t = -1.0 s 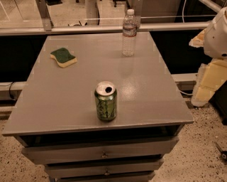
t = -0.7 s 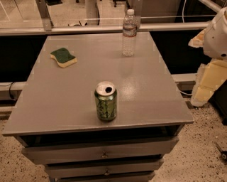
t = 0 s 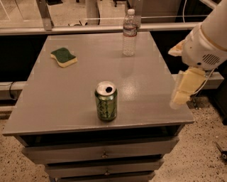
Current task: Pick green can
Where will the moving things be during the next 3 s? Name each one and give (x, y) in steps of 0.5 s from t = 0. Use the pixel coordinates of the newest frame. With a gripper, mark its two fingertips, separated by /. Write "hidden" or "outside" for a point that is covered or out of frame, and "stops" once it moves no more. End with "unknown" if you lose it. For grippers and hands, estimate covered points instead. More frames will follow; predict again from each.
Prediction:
green soda can: (106, 101) (106, 101) (106, 101) (106, 101) (106, 101) (107, 98) (113, 89)
robot gripper: (169, 53)/(175, 106) (138, 64)/(141, 112) (115, 69)/(116, 114) (107, 75)/(109, 121) (100, 82)/(99, 118) (97, 85)/(95, 109) (103, 76)/(100, 95)

